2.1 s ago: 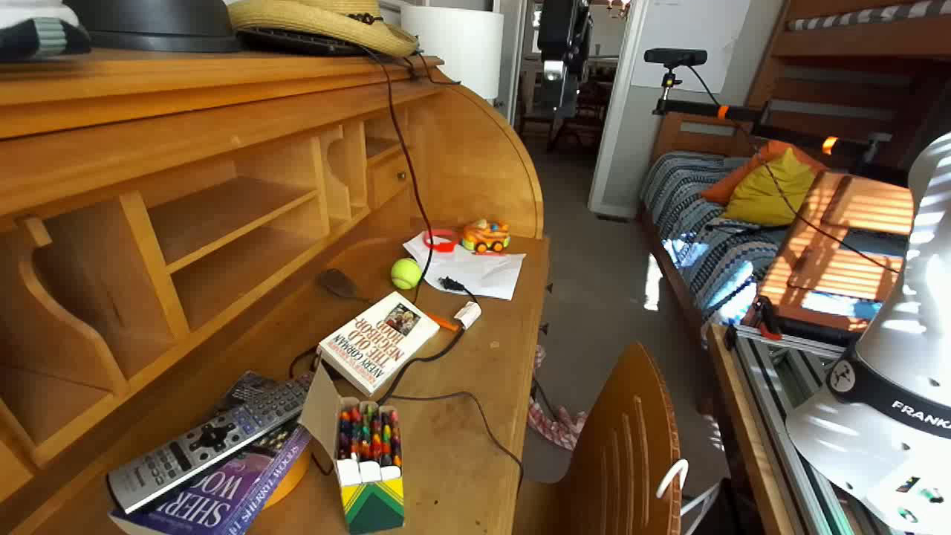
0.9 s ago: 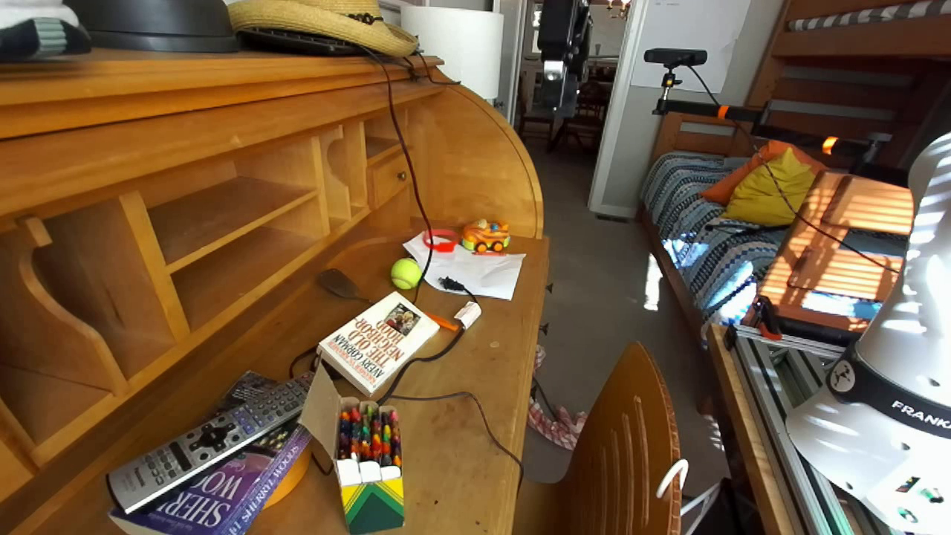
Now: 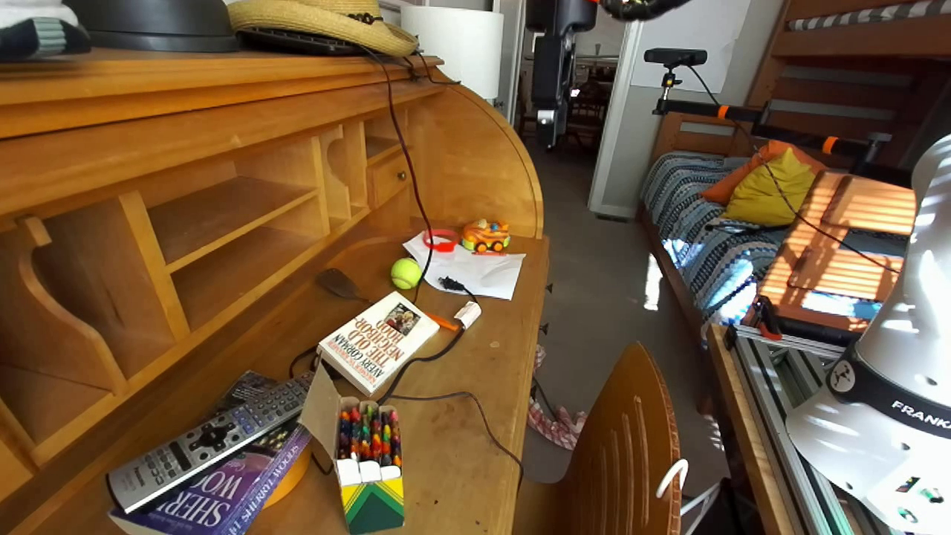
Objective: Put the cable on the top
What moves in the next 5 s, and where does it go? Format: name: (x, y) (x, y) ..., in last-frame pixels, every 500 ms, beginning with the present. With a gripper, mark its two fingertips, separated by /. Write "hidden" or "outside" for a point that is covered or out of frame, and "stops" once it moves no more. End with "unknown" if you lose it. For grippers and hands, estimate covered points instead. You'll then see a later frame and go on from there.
black cable: (428, 265) (428, 265) (428, 265) (428, 265) (428, 265) (428, 265) (427, 265) (424, 265) (418, 266) (412, 267) (409, 267)
gripper: (556, 133)/(547, 145) (542, 180)/(524, 210) (543, 188)/(523, 219) (517, 217)/(480, 242) (478, 230)/(435, 240) (475, 230)/(431, 237) (469, 256)/(426, 268) (454, 266)/(412, 276) (440, 284)/(403, 293) (424, 286)/(409, 290) (418, 289)/(416, 290)

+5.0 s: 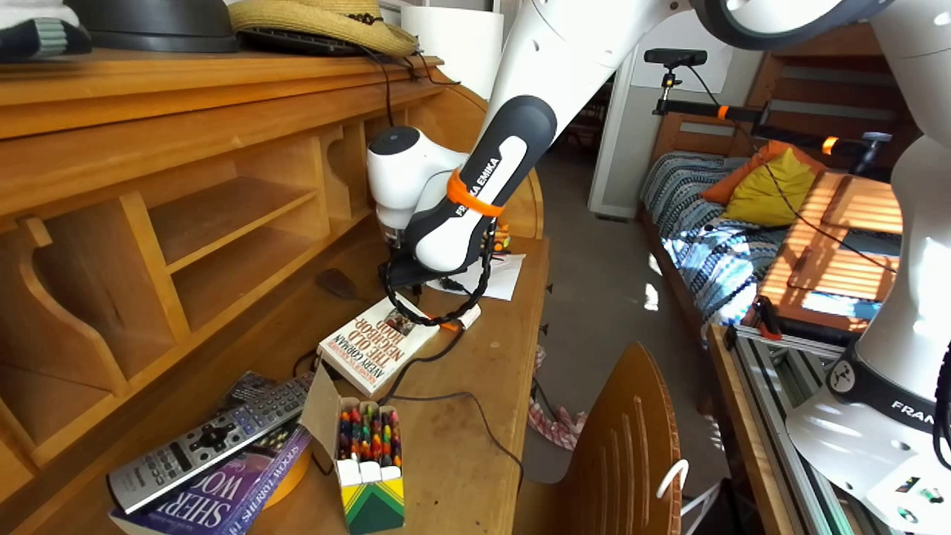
black cable: (409, 267) (426, 259) (434, 262) (432, 274) (432, 279) (428, 282) (422, 287) (426, 284) (439, 283) (431, 286) (418, 290)
white paperback book: (379, 342) (379, 342) (379, 345) (377, 351) (378, 353) (380, 356) stops
spatula with orange handle: (385, 300) (383, 295) (385, 300) (401, 307) (406, 313) (412, 318) (415, 327) stops
white adapter with black cord: (467, 315) (467, 315) (467, 315) (468, 322) (479, 330) (484, 339) (487, 348) (485, 347) (484, 346) (485, 352) (486, 358)
gripper: (418, 289)/(416, 290) (425, 260)/(423, 260) (432, 271)/(430, 271) (459, 311)/(457, 312) (478, 310)/(476, 311) (485, 318)/(484, 319) (468, 334)/(467, 336) (461, 323)/(460, 325) (479, 318)/(479, 320) (463, 338)/(464, 340) (459, 345)/(460, 346)

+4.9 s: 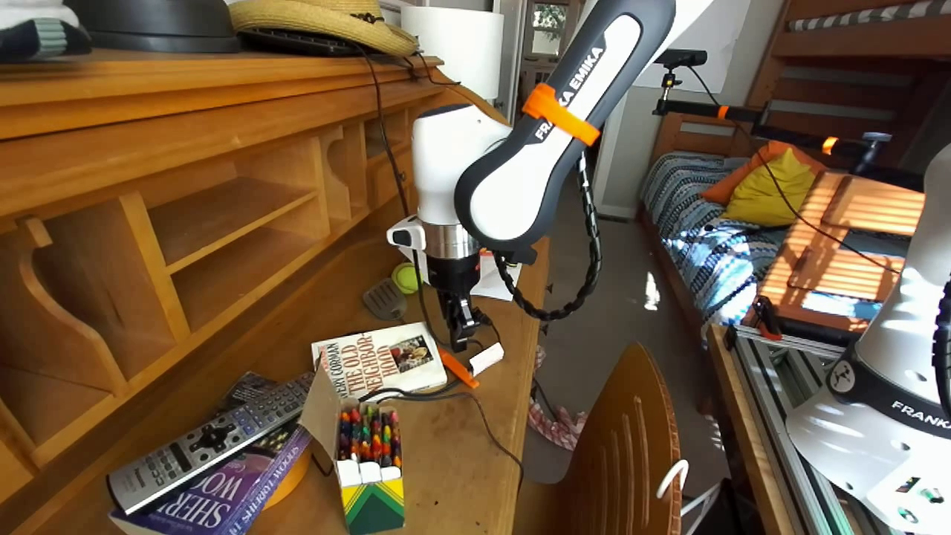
black cable: (421, 290) (405, 294) (410, 285) (432, 258) (442, 251) (448, 250) (436, 266) (422, 283) (417, 291) stops
spatula with orange handle: (418, 333) (418, 332) (418, 325) (413, 313) (399, 310) (383, 309) (367, 315) (351, 321) (343, 324) stops
gripper: (459, 346)/(459, 347) (448, 336)/(449, 337) (429, 302)/(430, 303) (418, 252)/(418, 253) (431, 213)/(431, 214) (436, 212)/(436, 213) (456, 200)/(456, 201) (462, 259)/(463, 274) (462, 288)/(467, 329) (457, 286)/(467, 333) (397, 236)/(410, 288)

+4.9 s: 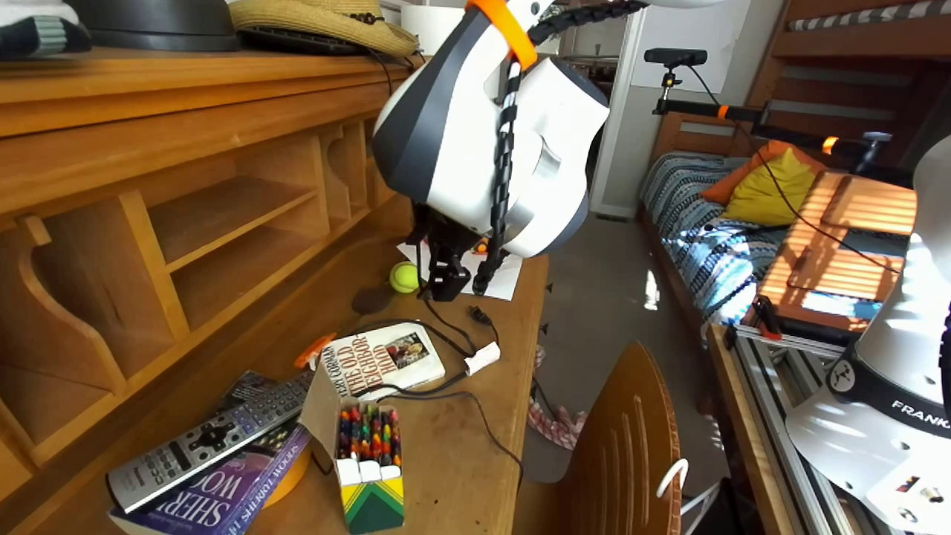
black cable: (421, 291) (422, 291) (419, 291) (444, 282) stops
white paperback book: (380, 363) (380, 363) (370, 361) (363, 358) (363, 358) (363, 358) (363, 358) (363, 358) (361, 359) (357, 360) (366, 350)
white adapter with black cord: (483, 358) (483, 358) (477, 358) (471, 360) stops
gripper: (409, 245)/(422, 295) (416, 267)/(427, 315) (420, 303)/(426, 346) (396, 287)/(396, 330) (387, 282)/(382, 323) (389, 294)/(386, 330) (405, 297)/(400, 330) (410, 312)/(406, 342) (407, 323)/(402, 352) (396, 336)/(391, 359) (387, 338)/(385, 346)

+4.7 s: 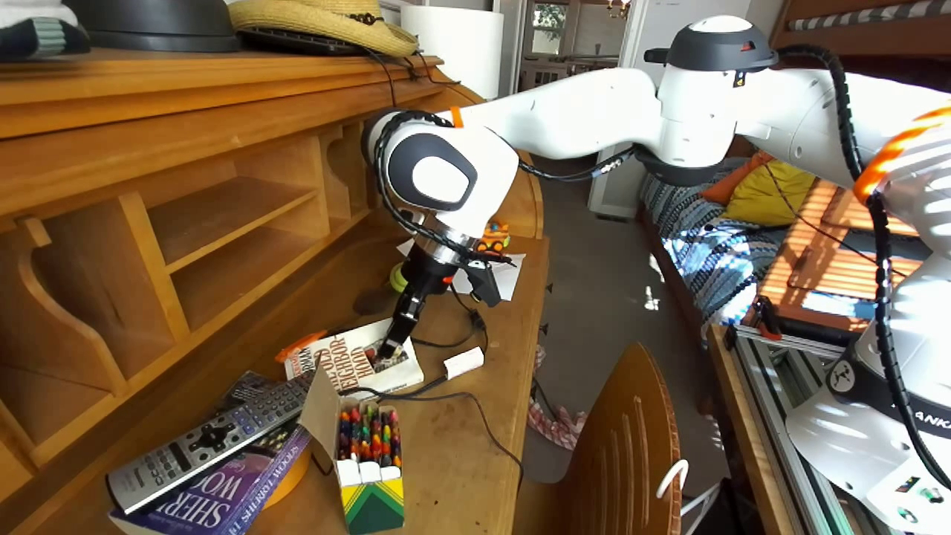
white paperback book: (355, 361) (375, 340) (394, 319) (409, 296) (408, 270) (410, 263) (395, 279) (394, 285) (390, 294) (385, 305) (385, 305)
spatula with orange handle: (336, 322) (332, 326) (328, 329) (325, 331) (325, 331) (324, 328) (319, 314) (325, 325) (325, 330) (312, 330) (312, 328)
gripper: (390, 339)/(386, 354) (393, 332)/(391, 340) (429, 291)/(428, 298) (436, 270)/(435, 277) (440, 249)/(436, 255) (438, 251)/(431, 257) (427, 275)/(418, 281) (446, 274)/(426, 285) (446, 272)/(414, 301) (439, 271)/(420, 306) (435, 277)/(431, 317)

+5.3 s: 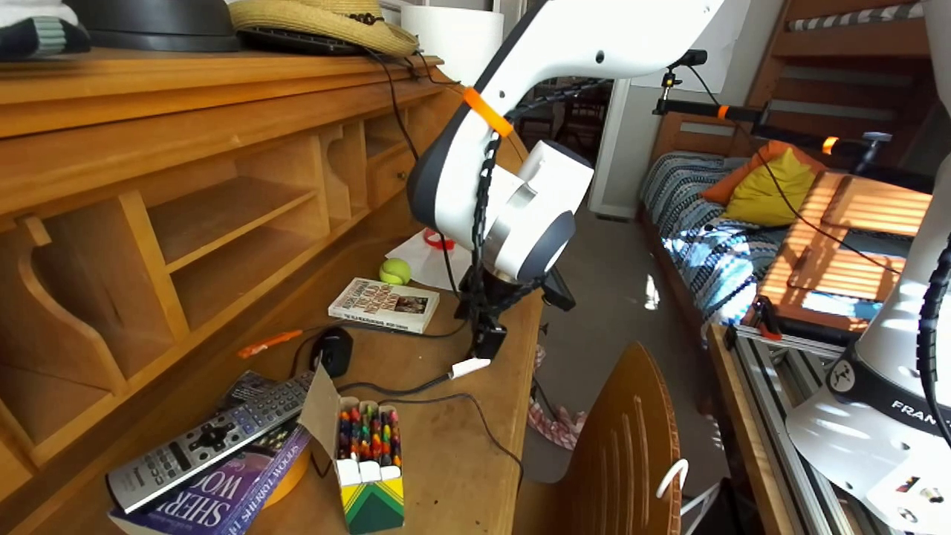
white adapter with black cord: (470, 366) (495, 381) (492, 372) stops
gripper: (457, 317)/(467, 357) (485, 341)/(503, 381) (468, 296)/(477, 334) (460, 296)/(474, 334) (468, 328)/(478, 353) (464, 323)/(467, 331) (460, 293)/(470, 323) (441, 281)/(453, 317) (449, 311)/(461, 342) (453, 330)/(457, 340) (460, 331)/(461, 335)

